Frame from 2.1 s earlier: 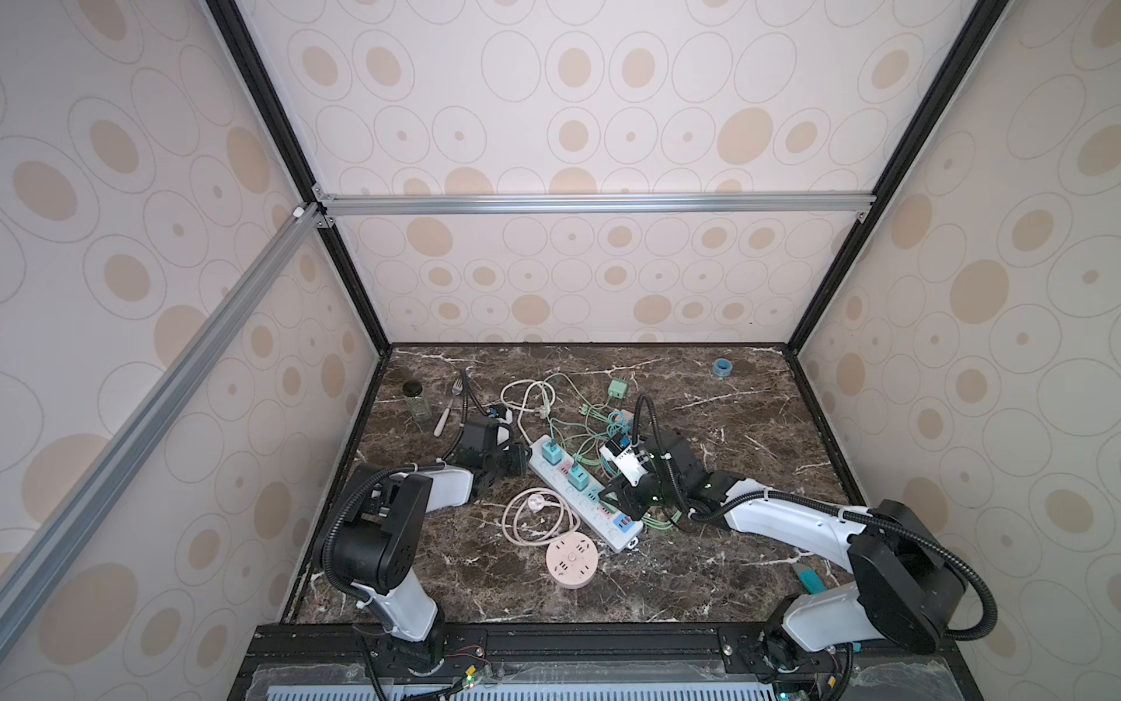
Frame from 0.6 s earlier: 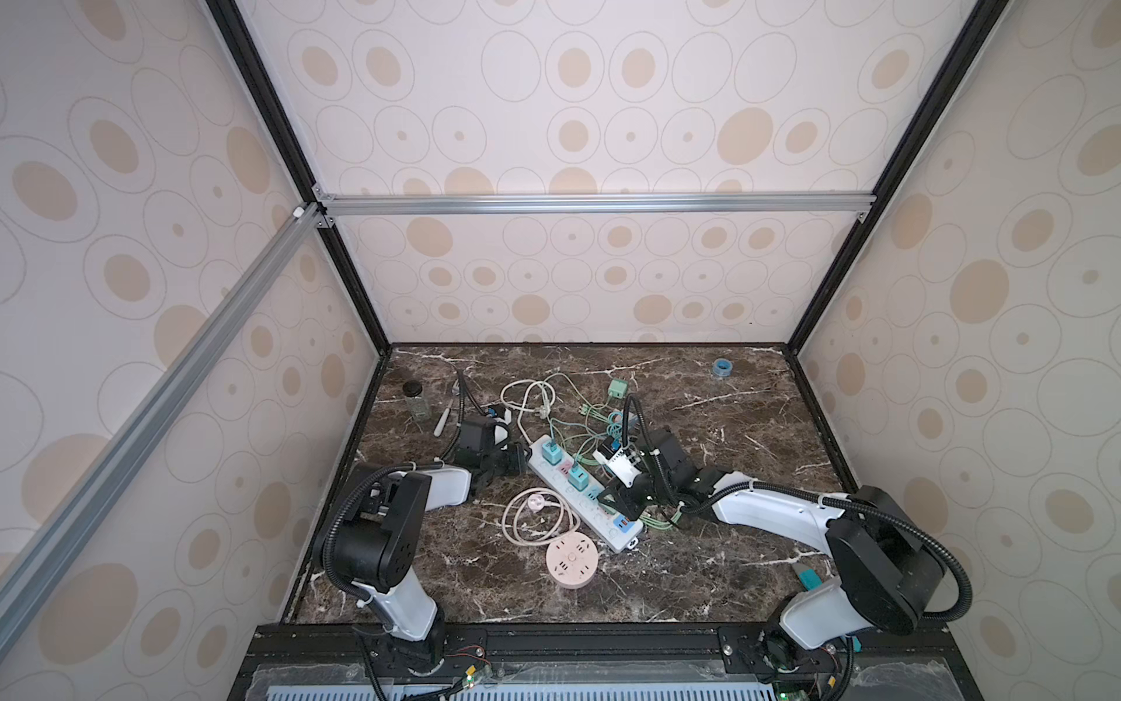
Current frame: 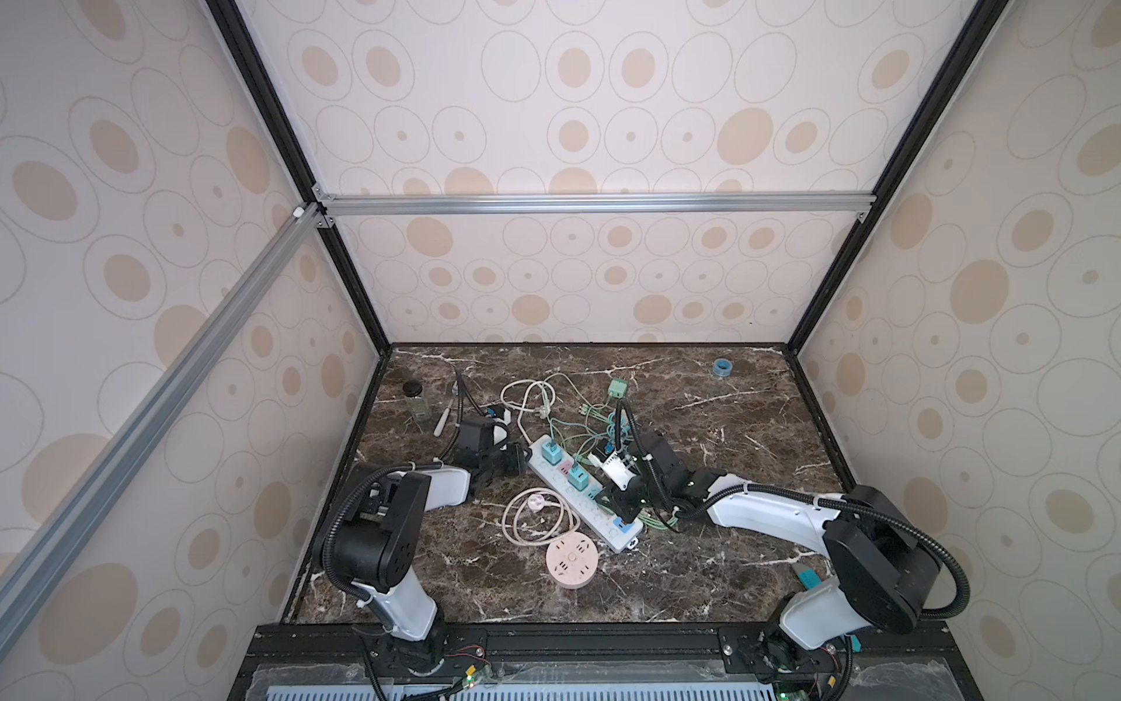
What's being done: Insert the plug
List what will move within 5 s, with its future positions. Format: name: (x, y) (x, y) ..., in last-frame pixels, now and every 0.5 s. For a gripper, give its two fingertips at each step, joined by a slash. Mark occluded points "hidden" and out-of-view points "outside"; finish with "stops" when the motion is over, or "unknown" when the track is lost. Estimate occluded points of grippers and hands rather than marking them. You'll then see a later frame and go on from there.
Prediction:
left gripper: (529, 447)/(527, 463) (529, 447)/(527, 463) (527, 446)/(526, 463) (524, 445)/(524, 463) (521, 444)/(522, 463) (516, 441)/(518, 460) (511, 440)/(515, 459) (510, 440)/(513, 461) (506, 440)/(511, 463) (502, 443)/(507, 468) (498, 451)/(503, 476)
right gripper: (597, 498)/(608, 508) (592, 496)/(604, 508) (593, 498)/(605, 509) (594, 501)/(606, 510) (592, 498)/(605, 509) (588, 495)/(600, 505) (587, 494)/(599, 505) (591, 498)/(601, 508) (598, 506)/(611, 509) (618, 506)/(632, 505) (650, 487)/(662, 486)

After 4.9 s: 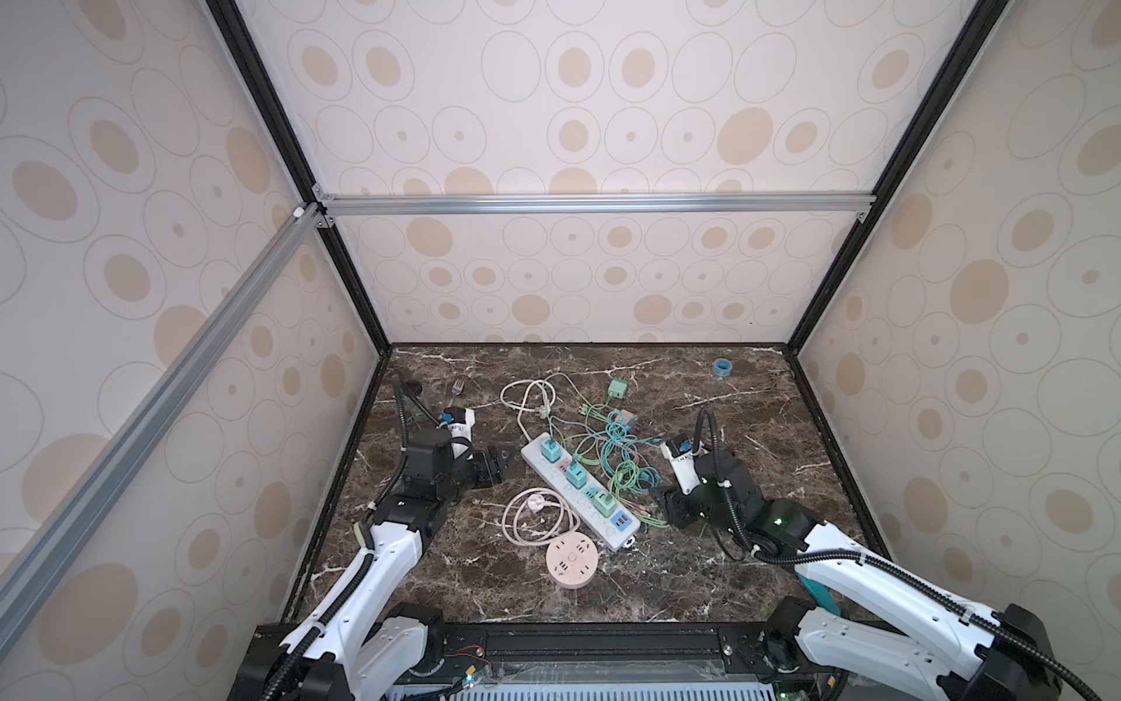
pink plug adapter: (622, 419) (622, 419) (622, 419) (622, 419) hidden hidden hidden hidden hidden (639, 384) (653, 368)
right gripper: (652, 492)/(664, 491) (645, 465)/(656, 467) (638, 438)/(647, 444) (631, 410)/(639, 421) (619, 411)/(629, 423) (610, 410)/(622, 424) (606, 414)/(617, 425) (605, 415)/(616, 426) (613, 413)/(623, 424) (627, 394)/(637, 406) (645, 368)/(657, 379)

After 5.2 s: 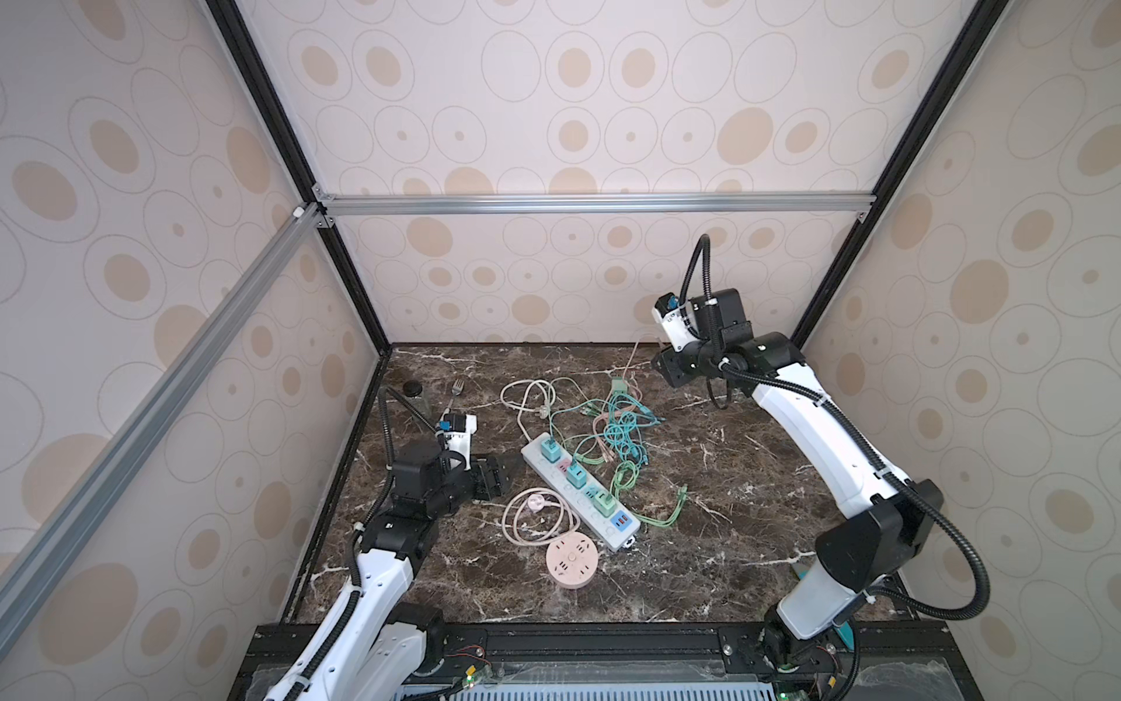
pink plug adapter: (662, 358) (694, 324) (723, 317) (727, 342) (711, 404) (693, 442) (688, 450) (683, 458) stops
teal cable bundle: (622, 435) (634, 445) (638, 444) (641, 447) (641, 455) (638, 457) hidden hidden hidden hidden hidden
left gripper: (504, 459)/(508, 485) (508, 459)/(511, 485) (544, 468)/(541, 487) (588, 484)/(579, 499) (633, 499)/(621, 514) (668, 502)/(655, 518) (679, 491)/(669, 509) (689, 481)/(681, 500) (693, 475)/(685, 493) (690, 466)/(685, 479) (678, 463)/(680, 474)
right gripper: (653, 359)/(666, 368) (680, 336)/(694, 333) (704, 331)/(723, 326) (710, 354)/(728, 350) (698, 406)/(710, 411) (683, 431)/(688, 449) (677, 439)/(685, 459) (672, 445)/(681, 467) (672, 448)/(682, 469) (678, 454)/(686, 474) (688, 460)/(682, 478)

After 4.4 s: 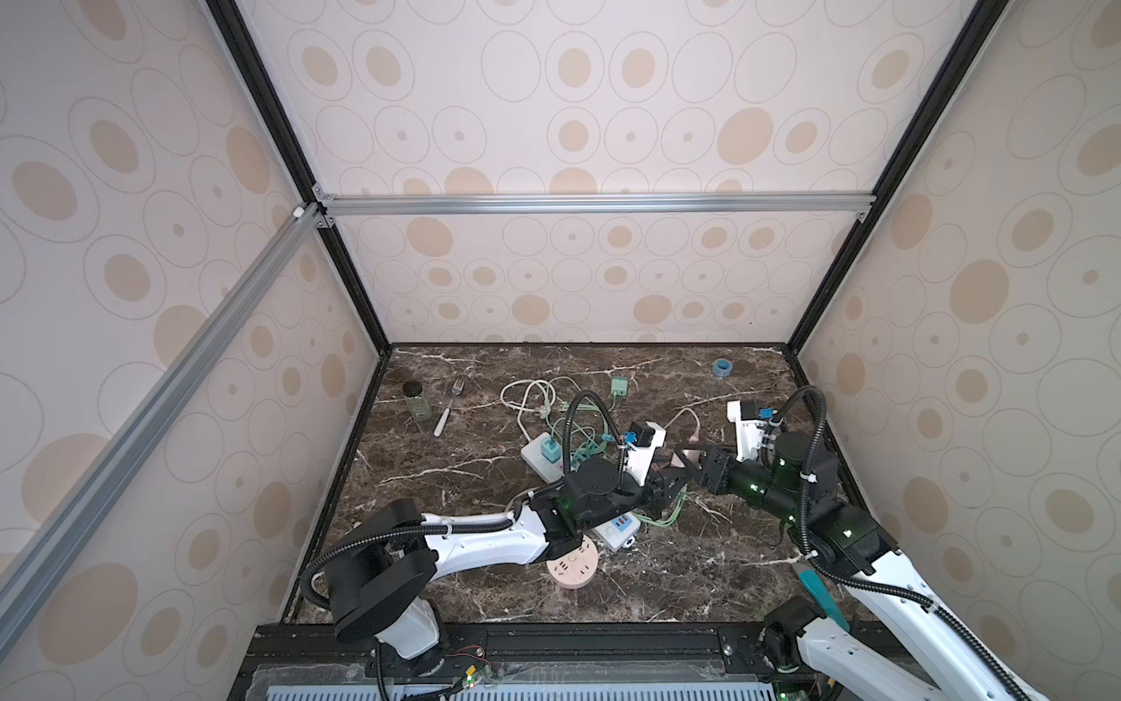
pink plug adapter: (685, 461) (677, 457) (670, 456) (663, 468) (667, 477) (671, 479) (673, 477) (676, 476) (677, 475) (676, 481) (653, 495)
left gripper: (692, 466)/(687, 480) (680, 463)/(681, 475) (669, 463)/(674, 473) (658, 471)/(666, 483) (660, 477)/(668, 491) (665, 480)/(673, 494) (668, 479)/(676, 492) (668, 479)/(674, 492) (665, 476)/(669, 492) (619, 469)/(621, 484) (569, 492)/(567, 509)
right gripper: (676, 452)/(687, 473) (686, 459)/(683, 477) (693, 463)/(679, 479) (688, 458)/(676, 472) (691, 458)/(676, 471) (692, 462)/(677, 476) (686, 468)/(672, 482) (683, 469)/(669, 479) (684, 467)/(670, 476) (682, 472)/(668, 480) (656, 488)/(643, 496)

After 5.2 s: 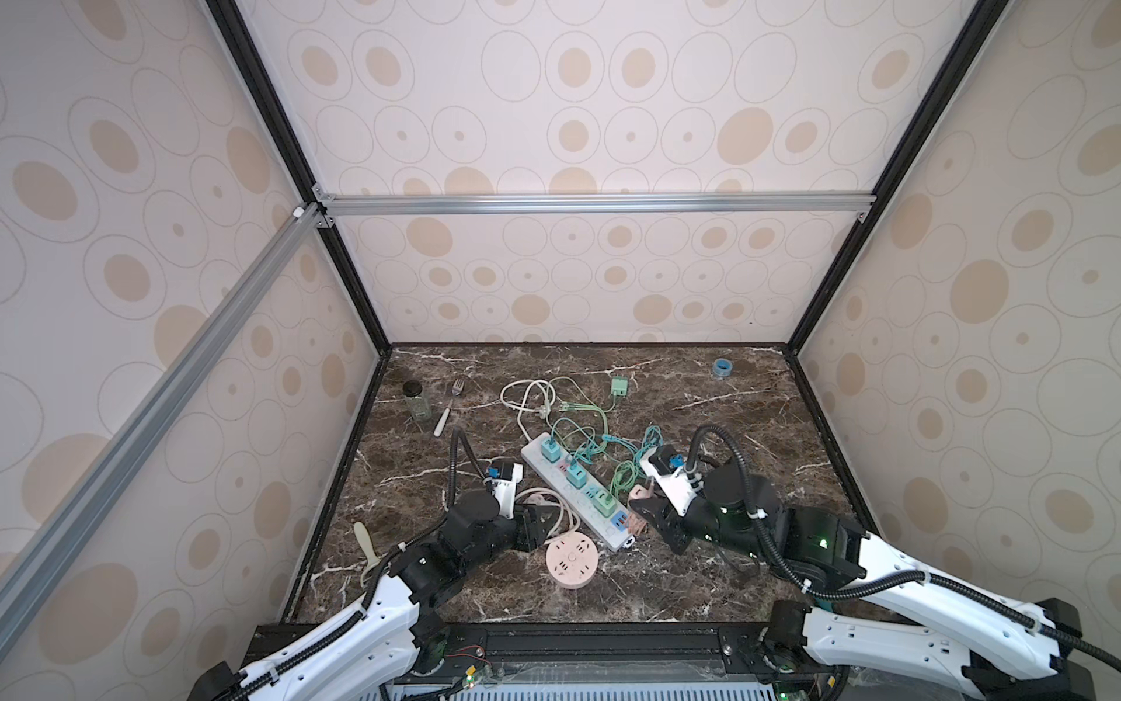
pink plug adapter: (639, 501) (603, 528) (573, 544) (565, 547) (563, 547) (562, 549) (562, 549) hidden hidden hidden hidden
left gripper: (555, 510)/(552, 529) (545, 542)/(543, 557) (551, 548)/(546, 567) stops
right gripper: (641, 496)/(627, 505) (604, 524)/(592, 533) (585, 539)/(576, 548) (576, 542)/(568, 552) (573, 545)/(564, 558) (570, 549)/(559, 564) (567, 548)/(553, 563) stops

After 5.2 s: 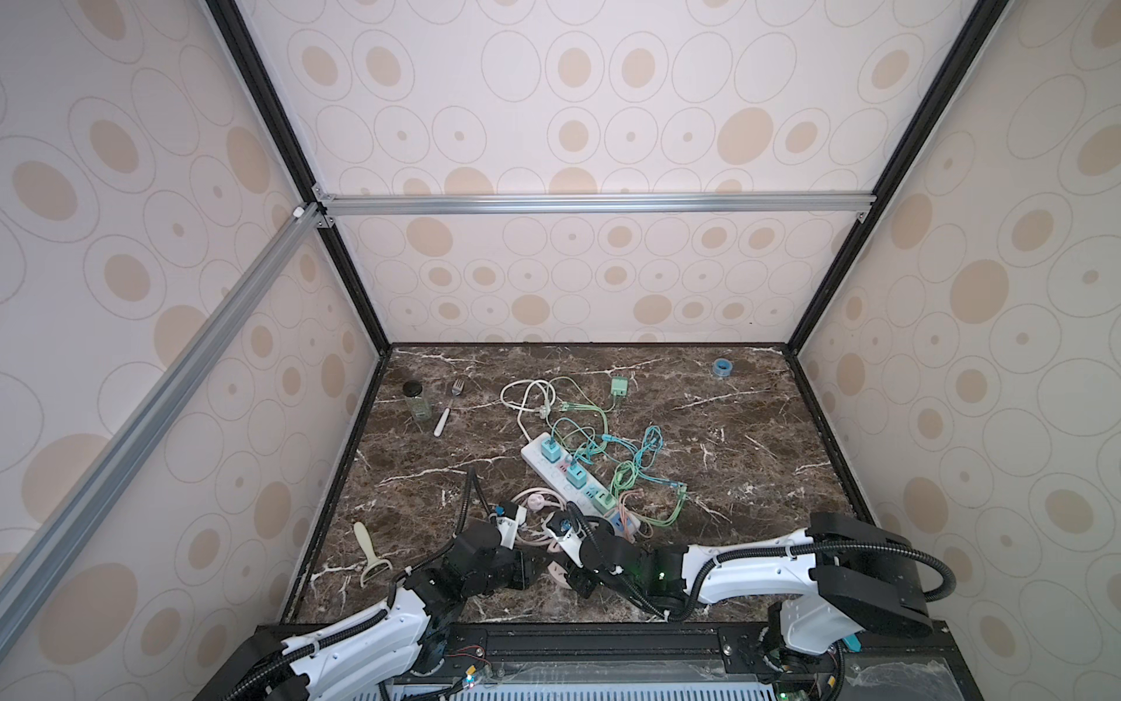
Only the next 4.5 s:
left gripper: (552, 554)/(550, 571) (552, 554)/(550, 571) (552, 554)/(550, 571) (552, 554)/(550, 571) (552, 554)/(550, 571) (553, 551)/(551, 569) (553, 547)/(551, 566) (551, 541)/(549, 561) (545, 532)/(543, 551) (541, 528)/(540, 547)

